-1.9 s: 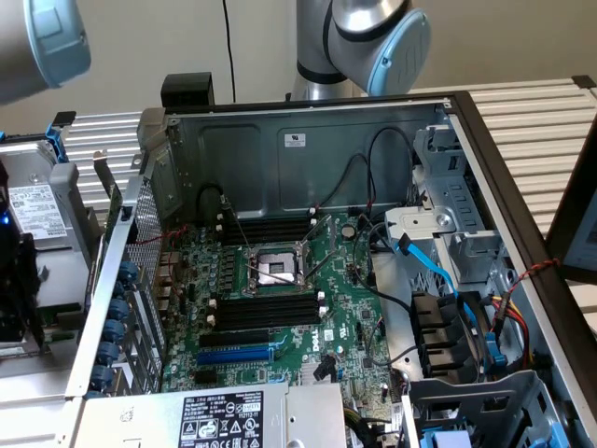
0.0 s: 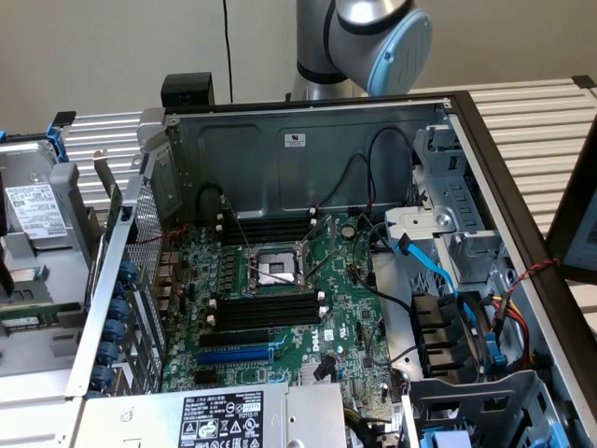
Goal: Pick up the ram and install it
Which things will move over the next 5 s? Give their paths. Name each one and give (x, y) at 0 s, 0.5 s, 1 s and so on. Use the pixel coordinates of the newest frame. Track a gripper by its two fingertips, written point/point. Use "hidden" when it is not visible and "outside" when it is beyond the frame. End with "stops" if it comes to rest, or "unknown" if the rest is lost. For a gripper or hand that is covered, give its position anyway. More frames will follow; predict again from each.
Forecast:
green RAM stick: (0, 295) (0, 282) (0, 268) (0, 254) (0, 238) (0, 219) (1, 198) (10, 176) (21, 156) (44, 149) (68, 146)
black two-finger gripper: (6, 295)/(7, 288) (4, 282)/(4, 275) (2, 268)/(2, 262) (0, 254)/(0, 249) (0, 238)/(0, 233) (2, 220)/(3, 215) (9, 199)/(10, 193) (20, 178)/(21, 173) (34, 160)/(35, 154) (58, 153)/(58, 147) (84, 148)/(85, 143)

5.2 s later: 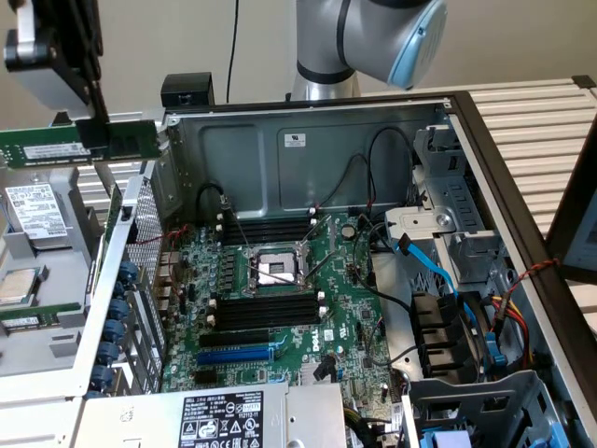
green RAM stick: (78, 145) (104, 143) (130, 136) (151, 128) (167, 117) (184, 106) (206, 102) (227, 99) (236, 100) (245, 101) (248, 109)
black two-finger gripper: (95, 147)/(96, 141) (123, 144)/(124, 138) (149, 138)/(150, 133) (170, 130)/(171, 125) (186, 119)/(187, 114) (201, 109)/(202, 103) (224, 104)/(224, 98) (244, 102)/(244, 96) (254, 103)/(254, 97) (264, 104)/(264, 98) (265, 112)/(265, 106)

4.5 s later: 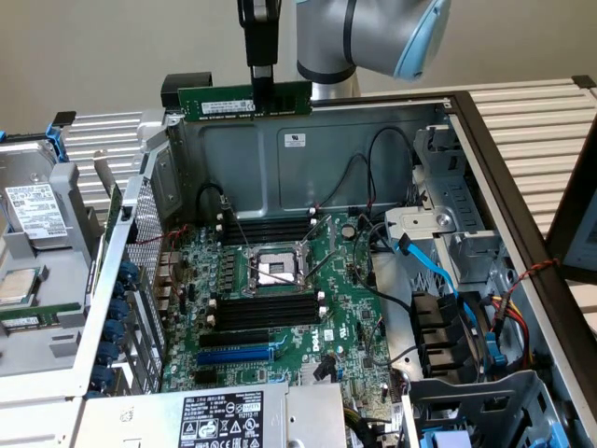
green RAM stick: (245, 101) (248, 109) (250, 117) (252, 126) (254, 134) (254, 144) (255, 152) (255, 158) (257, 163) (260, 169) (260, 180)
black two-finger gripper: (264, 104)/(264, 98) (265, 112)/(265, 106) (267, 120)/(267, 115) (268, 129)/(268, 123) (270, 137)/(270, 132) (270, 146)/(270, 140) (271, 154)/(271, 149) (271, 160)/(271, 155) (273, 165)/(273, 159) (275, 170)/(275, 165) (276, 181)/(276, 175)

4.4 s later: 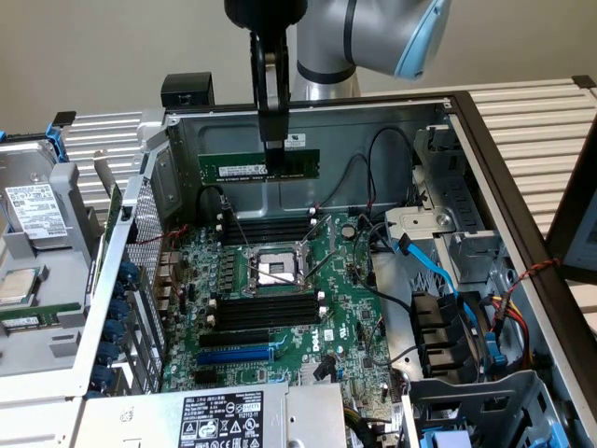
green RAM stick: (259, 167) (260, 178) (261, 188) (262, 199) (263, 209) (263, 218) (263, 227) (263, 235) (264, 242) (265, 250) (266, 256)
black two-finger gripper: (275, 168)/(275, 162) (276, 179)/(276, 173) (277, 189)/(277, 184) (277, 200)/(277, 195) (278, 211)/(278, 205) (278, 220)/(278, 214) (279, 229)/(279, 224) (279, 237)/(279, 231) (279, 244)/(279, 239) (280, 252)/(280, 246) (280, 258)/(280, 252)

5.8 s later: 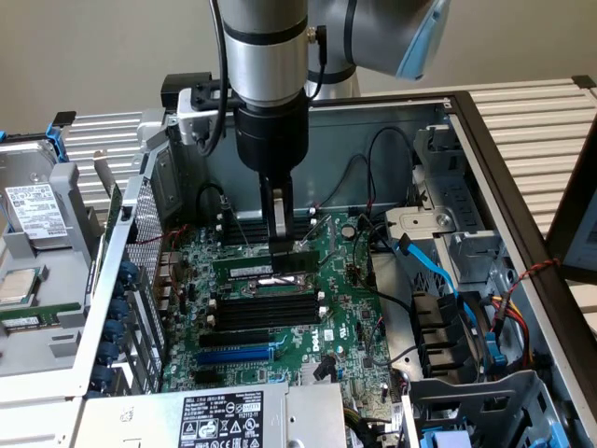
green RAM stick: (267, 267) (267, 273) (267, 279) (267, 283) (267, 287) (268, 291) (268, 295) (268, 297) (268, 298) stops
black two-finger gripper: (281, 269)/(281, 263) (281, 275)/(281, 269) (281, 280)/(281, 275) (281, 285)/(281, 280) (281, 289)/(281, 284) (282, 294)/(282, 288) (281, 297)/(281, 292) (281, 300)/(281, 294) (281, 301)/(281, 295) stops

